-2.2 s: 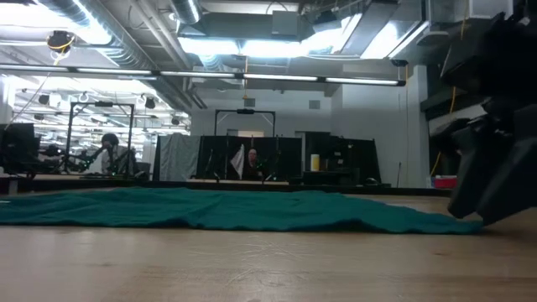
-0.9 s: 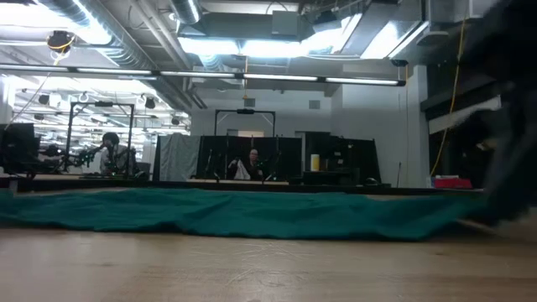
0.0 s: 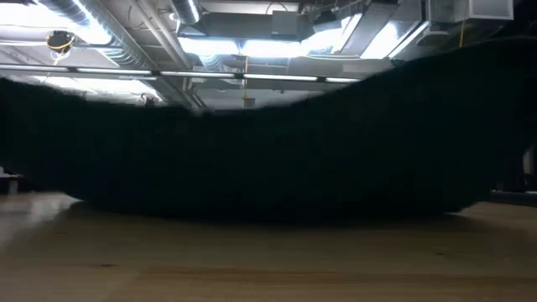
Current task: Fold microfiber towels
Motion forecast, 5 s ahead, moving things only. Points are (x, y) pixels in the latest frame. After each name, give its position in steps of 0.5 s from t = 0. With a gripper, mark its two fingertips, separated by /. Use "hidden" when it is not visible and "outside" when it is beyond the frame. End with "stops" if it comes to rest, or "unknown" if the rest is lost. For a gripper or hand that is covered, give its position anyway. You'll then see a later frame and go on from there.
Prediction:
teal microfiber towel: (268, 151) (264, 134) (268, 126) (279, 146) (289, 166) (291, 180) (292, 194) (294, 208) stops
robot's left gripper: outside outside outside (52, 71)/(52, 71) (105, 104)/(105, 104) (121, 122)/(121, 122) (137, 119)/(137, 119) (140, 111)/(151, 108) (124, 87)/(128, 77) outside (180, 131)/(180, 131)
robot's right gripper: (535, 36)/(535, 38) outside outside outside (490, 95)/(490, 95) (490, 95)/(490, 96) (476, 102)/(476, 103) (456, 90)/(460, 96) (477, 24)/(478, 60) outside outside

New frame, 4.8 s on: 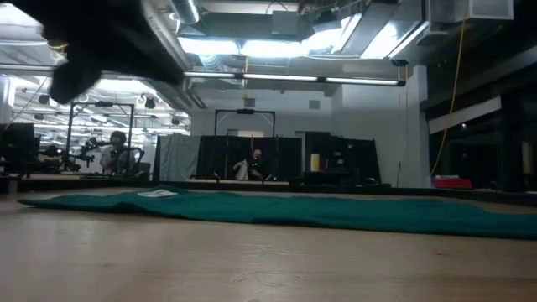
teal microfiber towel: (294, 211) (294, 211) (323, 210) (342, 208) (342, 208) (345, 212) (347, 216) (268, 228) (185, 218) stops
robot's left gripper: (179, 77)/(179, 77) (154, 185)/(154, 185) (169, 208)/(169, 208) (230, 187)/(230, 187) (311, 139)/(311, 139) (350, 177)/(351, 177) (304, 218)/(304, 218) (129, 233)/(129, 233) (122, 100)/(122, 100) outside outside

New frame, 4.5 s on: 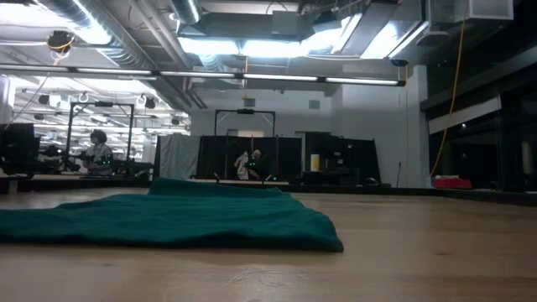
teal microfiber towel: (185, 218) (185, 218) (185, 218) (185, 218) (185, 218) (180, 216) (173, 214) (174, 218) (175, 225) (173, 227) (165, 223)
robot's right gripper: outside outside outside/(378, 10) (349, 137)/(329, 144) (324, 152)/(304, 158) (299, 193)/(283, 194) (285, 226)/(274, 219) (308, 214)/(295, 216) (286, 177)/(272, 179) (291, 244)/(275, 231) (272, 244)/(267, 237)

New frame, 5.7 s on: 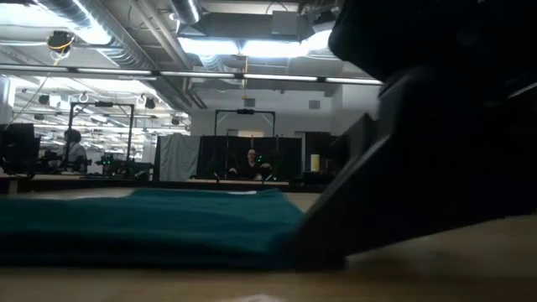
teal microfiber towel: (168, 230) (180, 247) (193, 134) (208, 145) (223, 155) (234, 164) (231, 168) (230, 171) (238, 177) (234, 199) (231, 210)
robot's left gripper: outside outside outside outside (139, 73)/(139, 73) (169, 82)/(169, 82) (164, 91)/(164, 91) (178, 96)/(178, 96) (180, 93)/(183, 93) (182, 92)/(195, 91) (169, 80)/(182, 77)
robot's right gripper: (297, 257)/(296, 256) (326, 225)/(325, 225) outside outside (336, 37)/(335, 38) (326, 72)/(326, 73) (312, 78)/(312, 79) (311, 95)/(311, 95) (307, 102)/(307, 103) (309, 114)/(311, 115) (307, 48)/(306, 59)

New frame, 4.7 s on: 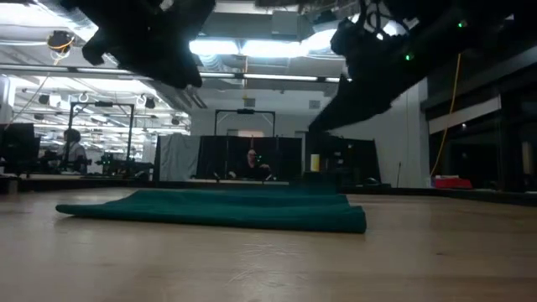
teal microfiber towel: (231, 210) (231, 210) (231, 210) (231, 210) (231, 210) (231, 210) (235, 210) (241, 210) (247, 211) (250, 211) (252, 212)
robot's left gripper: (185, 87)/(199, 86) (147, 98)/(154, 98) (119, 135)/(108, 132) (158, 144)/(148, 143) (174, 163)/(165, 165) (172, 176)/(164, 177) (178, 174)/(171, 176) (175, 179)/(167, 180) (181, 203)/(173, 207) (182, 206)/(175, 209) (185, 205)/(179, 207)
robot's right gripper: (309, 127)/(312, 128) (320, 35)/(317, 45) (346, 40)/(332, 72) (326, 107)/(320, 125) (323, 140)/(319, 153) (324, 157)/(319, 169) (320, 168)/(317, 178) (313, 184)/(311, 193) (313, 185)/(312, 193) (325, 197)/(323, 204) (325, 201)/(323, 206)

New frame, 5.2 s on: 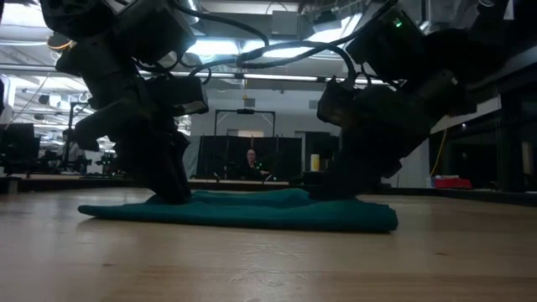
teal microfiber towel: (253, 211) (243, 211) (240, 209) (233, 211) (232, 212) (234, 212) (242, 213) (246, 213) (248, 215) (245, 198) (239, 174)
robot's left gripper: (188, 204)/(182, 206) (175, 208)/(173, 208) (179, 180)/(179, 180) (182, 178)/(181, 178) (181, 182)/(178, 184) (169, 188)/(162, 189) (172, 197)/(165, 198) (178, 212)/(172, 213) (166, 217)/(160, 219) (150, 203)/(150, 203) (179, 97)/(179, 97)
robot's right gripper: (319, 212)/(318, 217) (321, 219)/(320, 220) (327, 209)/(327, 209) (319, 200)/(317, 204) (300, 180)/(300, 190) (308, 191)/(309, 201) (313, 196)/(313, 204) (324, 211)/(323, 215) (326, 220)/(325, 220) (333, 221)/(333, 221) (269, 69)/(268, 70)

